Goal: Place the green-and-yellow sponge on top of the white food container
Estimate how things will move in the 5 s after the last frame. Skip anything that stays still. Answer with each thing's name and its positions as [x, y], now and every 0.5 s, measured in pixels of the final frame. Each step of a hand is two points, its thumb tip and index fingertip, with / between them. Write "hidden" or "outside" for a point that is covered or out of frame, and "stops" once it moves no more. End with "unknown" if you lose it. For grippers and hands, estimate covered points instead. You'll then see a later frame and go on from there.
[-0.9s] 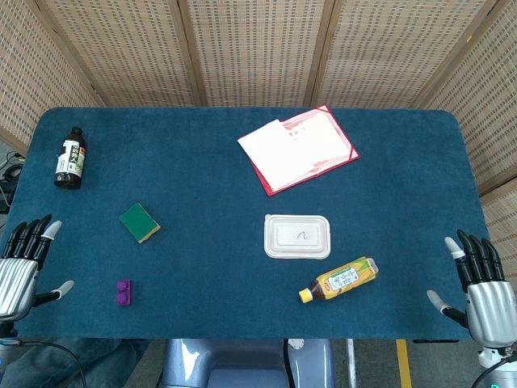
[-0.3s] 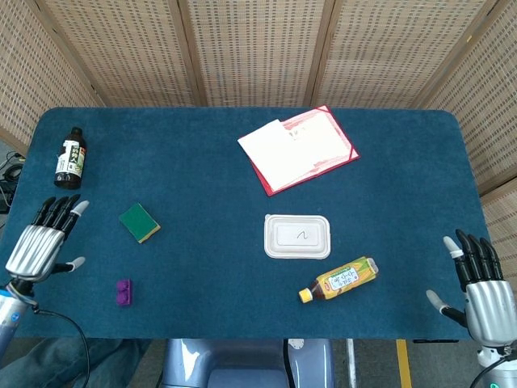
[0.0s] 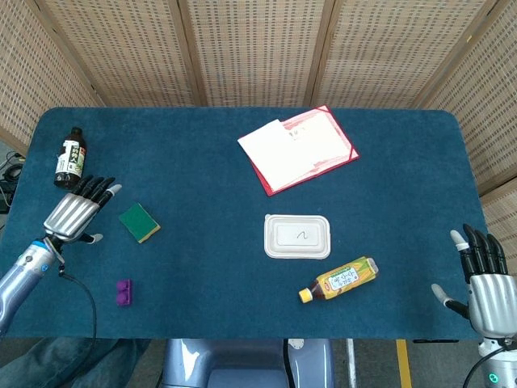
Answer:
green-and-yellow sponge: [140, 223] [140, 223] [139, 227] [152, 223] [179, 212] [208, 219] [212, 221] stops
left robot hand: [101, 237]/[120, 187] [120, 235]/[151, 196] [128, 240]/[153, 214] [144, 236]/[163, 207] [172, 227]/[187, 196] [202, 234]/[216, 203] [208, 236]/[225, 190] [180, 212]/[190, 157] [86, 243]/[72, 183] [70, 261]/[54, 200] [66, 258]/[49, 197]
right robot hand: [433, 286]/[452, 232] [439, 281]/[458, 227] [439, 281]/[460, 228] [439, 282]/[460, 229] [440, 283]/[462, 228] [441, 284]/[464, 229] [443, 283]/[469, 227] [441, 283]/[463, 227] [418, 267]/[423, 212] [324, 251]/[309, 199] [272, 244]/[258, 194]

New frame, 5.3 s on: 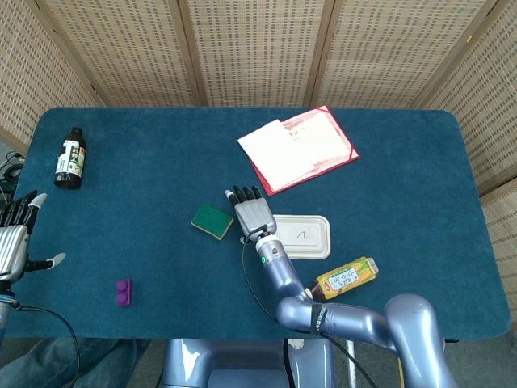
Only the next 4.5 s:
green-and-yellow sponge: [212, 221] [212, 221] [212, 221] [212, 220] [229, 216] [286, 223] [298, 234] stops
left robot hand: [64, 255]/[45, 195] [64, 253]/[45, 193] [64, 251]/[46, 192] [64, 250]/[45, 191] [69, 253]/[54, 194] [76, 256]/[63, 197] [78, 256]/[65, 197] [78, 256]/[65, 198] [77, 257]/[64, 198] [72, 259]/[57, 200]
right robot hand: [242, 240]/[227, 192] [220, 241]/[210, 193] [211, 243]/[202, 195] [211, 238]/[203, 194] [231, 231]/[214, 181] [291, 236]/[264, 191] [305, 247]/[274, 205] [304, 248]/[273, 209] [310, 245]/[280, 206] [332, 229]/[304, 179]

